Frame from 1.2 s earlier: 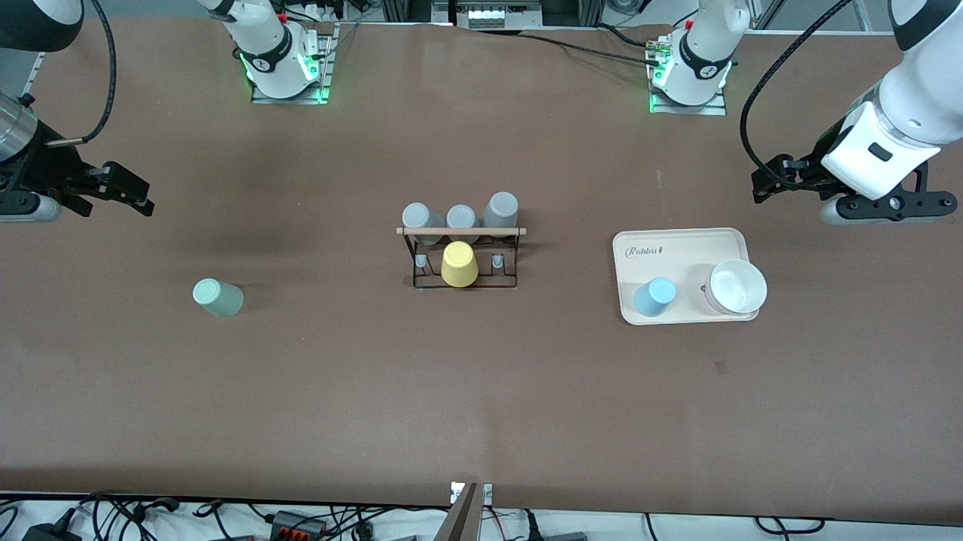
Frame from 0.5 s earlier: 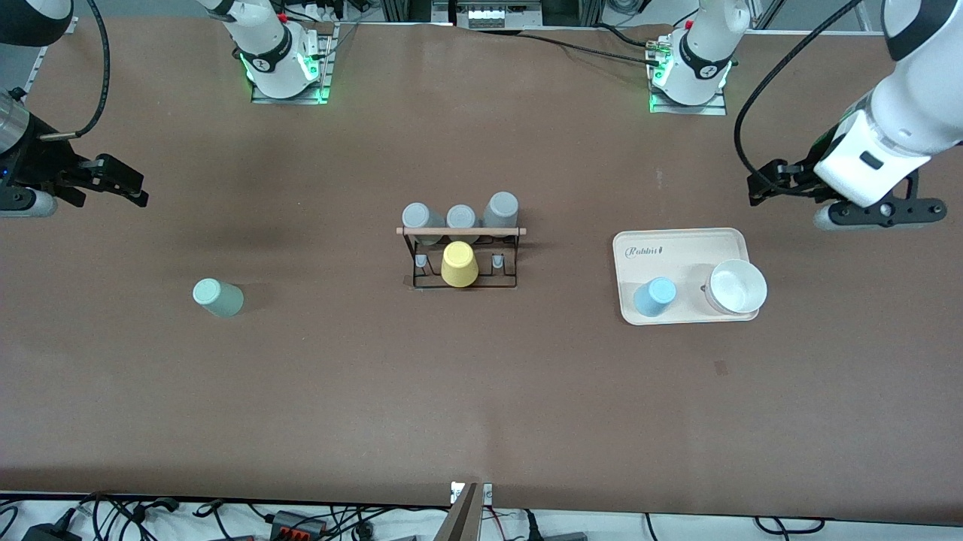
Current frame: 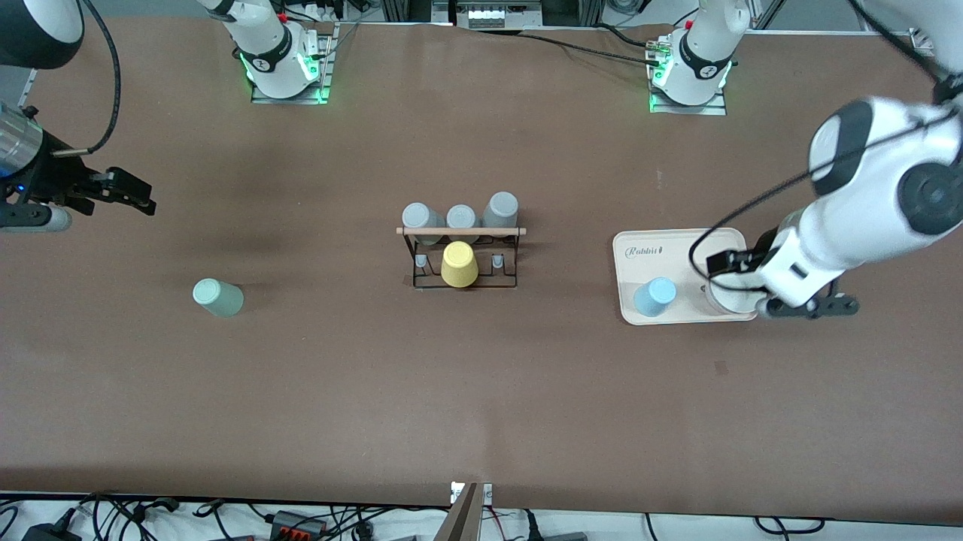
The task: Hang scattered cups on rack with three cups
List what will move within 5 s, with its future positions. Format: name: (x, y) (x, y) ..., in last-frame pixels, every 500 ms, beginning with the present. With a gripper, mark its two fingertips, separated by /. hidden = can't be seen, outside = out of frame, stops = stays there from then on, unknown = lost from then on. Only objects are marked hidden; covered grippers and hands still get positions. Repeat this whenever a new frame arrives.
pale green cup: (218, 298) (218, 298) (218, 298) (218, 298) (219, 298) (218, 300) (210, 303) (211, 303) (237, 295) (264, 287) (293, 279)
light blue cup: (655, 296) (655, 296) (655, 296) (655, 296) (655, 296) (645, 296) (620, 297) (594, 295) (561, 284) (528, 273) (501, 265)
robot's left gripper: (712, 271)/(762, 270) (648, 307)/(689, 306) (648, 306)/(690, 306) (647, 297)/(688, 298) (641, 296)/(682, 295) (644, 295)/(672, 295) (634, 299)/(664, 298) (575, 290)/(604, 283) (521, 280)/(548, 266) (496, 266)/(523, 253) (495, 265)/(522, 253)
robot's right gripper: (94, 210)/(150, 210) (107, 232)/(160, 234) (151, 277)/(197, 279) (175, 293)/(217, 296) (192, 291)/(231, 292) (197, 294)/(224, 293) (178, 300)/(207, 299) (179, 297)/(212, 296) (214, 283)/(248, 284) (248, 275)/(282, 276) (267, 270)/(299, 271)

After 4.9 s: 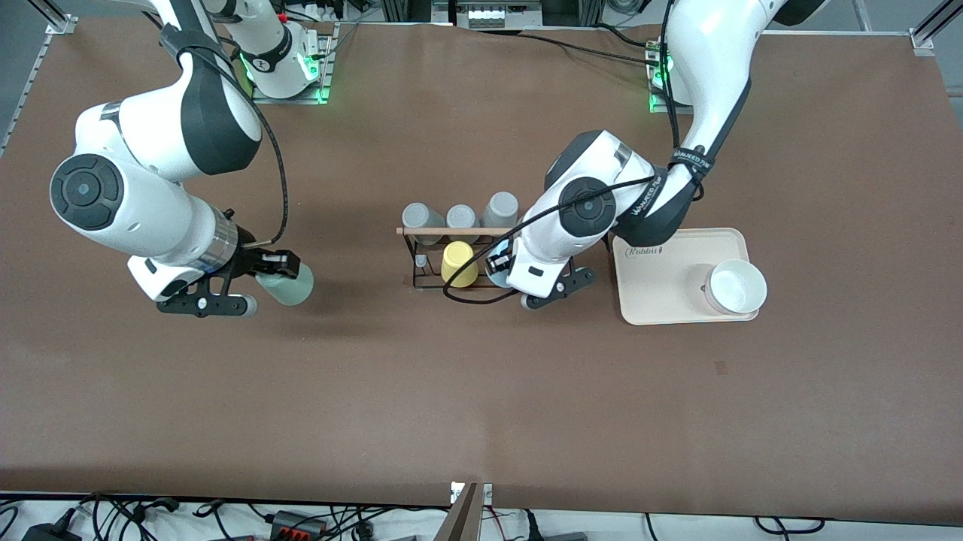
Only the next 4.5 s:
pale green cup: (284, 281) (325, 272) (384, 276) (418, 268) stops
robot's left gripper: (496, 266)/(524, 254) (500, 275)/(531, 260) (604, 304)/(644, 279) (715, 235)/(771, 221) (706, 207)/(763, 197) (730, 196)/(788, 190) (739, 204)/(798, 199) stops
robot's right gripper: (258, 272)/(291, 273) (299, 263)/(332, 263) (359, 264)/(391, 264) (398, 254)/(429, 255) (404, 259)/(434, 260) (396, 265)/(437, 266) (307, 287)/(357, 293) (188, 276)/(240, 284) (105, 237)/(159, 242) (118, 212)/(170, 217)

